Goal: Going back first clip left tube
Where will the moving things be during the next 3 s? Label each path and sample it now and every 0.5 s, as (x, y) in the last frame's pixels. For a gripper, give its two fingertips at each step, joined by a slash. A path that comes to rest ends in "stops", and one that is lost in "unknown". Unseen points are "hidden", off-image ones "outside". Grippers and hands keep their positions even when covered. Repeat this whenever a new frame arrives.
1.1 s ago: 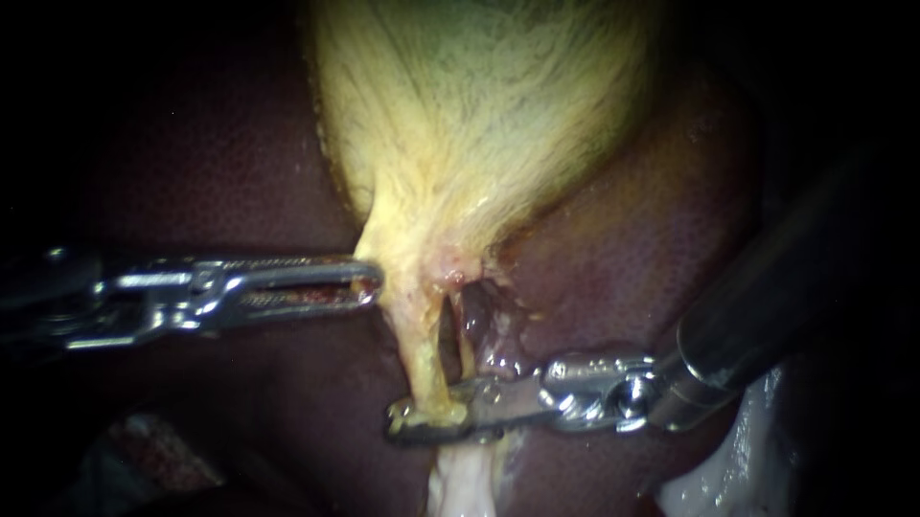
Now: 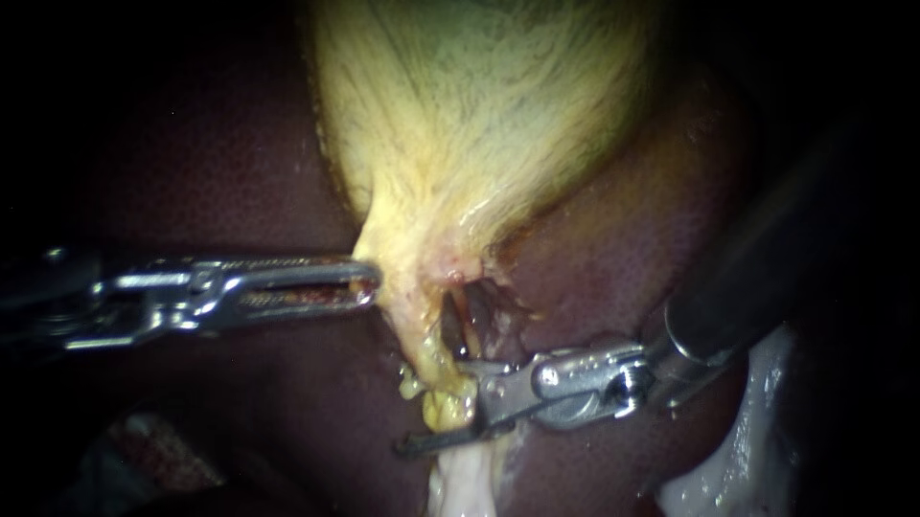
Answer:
left gripper: (378, 271)/(375, 294) (377, 271)/(375, 294) (377, 271)/(374, 294) (376, 271)/(373, 294) (375, 270)/(372, 293) (390, 265)/(386, 287) (419, 263)/(414, 283)
right gripper: (405, 372)/(397, 449) (414, 367)/(406, 448) (423, 361)/(415, 446) (458, 346)/(452, 432) (516, 323)/(516, 413) (556, 308)/(559, 404) (569, 283)/(569, 383)

